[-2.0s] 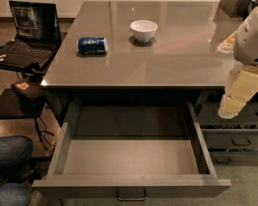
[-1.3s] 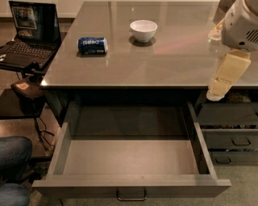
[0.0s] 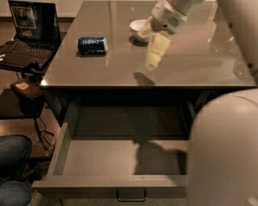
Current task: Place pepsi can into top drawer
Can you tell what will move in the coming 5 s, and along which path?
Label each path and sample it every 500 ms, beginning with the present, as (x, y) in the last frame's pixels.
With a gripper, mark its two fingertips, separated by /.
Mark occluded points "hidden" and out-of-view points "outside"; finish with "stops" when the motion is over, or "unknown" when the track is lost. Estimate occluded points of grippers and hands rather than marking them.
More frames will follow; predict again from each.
robot gripper: (150, 68)/(139, 34) (146, 62)/(138, 26) (147, 64)/(142, 25) (139, 66)/(142, 25) (135, 65)/(139, 24) (127, 56)/(139, 17) (123, 49)/(140, 10) (119, 49)/(137, 11) (112, 43)/(130, 5) (104, 42)/(122, 5) (96, 39)/(115, 4)

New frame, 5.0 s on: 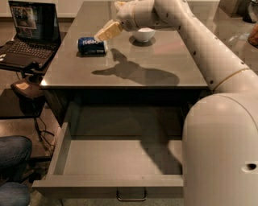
blue pepsi can: (92, 46) (92, 46) (92, 46) (92, 46) (92, 46) (92, 46) (92, 45) (93, 46) (97, 51) (103, 57) (108, 63)
robot gripper: (96, 39)/(115, 4) (93, 43)/(112, 9) (90, 47)/(108, 14) (88, 52)/(106, 23) (88, 53)/(104, 28) (88, 50)/(101, 31) (90, 45)/(97, 35) (92, 46)/(98, 35) (97, 52)/(102, 39) (103, 59)/(108, 45) (109, 67)/(114, 50)

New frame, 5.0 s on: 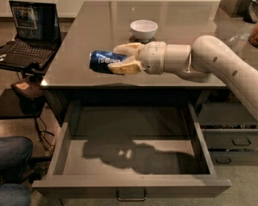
blue pepsi can: (108, 63) (114, 73) (120, 82) (124, 89) (120, 101) (115, 114) (112, 120) (111, 129) (114, 133) (118, 133) (120, 133)
robot gripper: (109, 67)/(114, 50) (115, 77)/(120, 59) (120, 88)/(126, 68) (123, 95)/(130, 74) (119, 107)/(125, 86) (114, 121)/(119, 102) (111, 128)/(116, 108) (111, 136)/(114, 117) (113, 139)/(117, 121) (117, 139)/(121, 121) (119, 139)/(123, 121)

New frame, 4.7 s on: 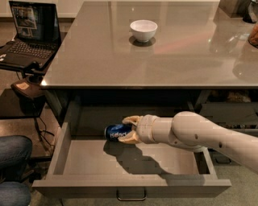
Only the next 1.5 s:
blue pepsi can: (120, 133) (120, 133) (120, 130) (124, 136)
robot gripper: (119, 139)/(123, 121) (119, 139)/(123, 121) (119, 137)/(124, 119) (119, 145)/(129, 110)

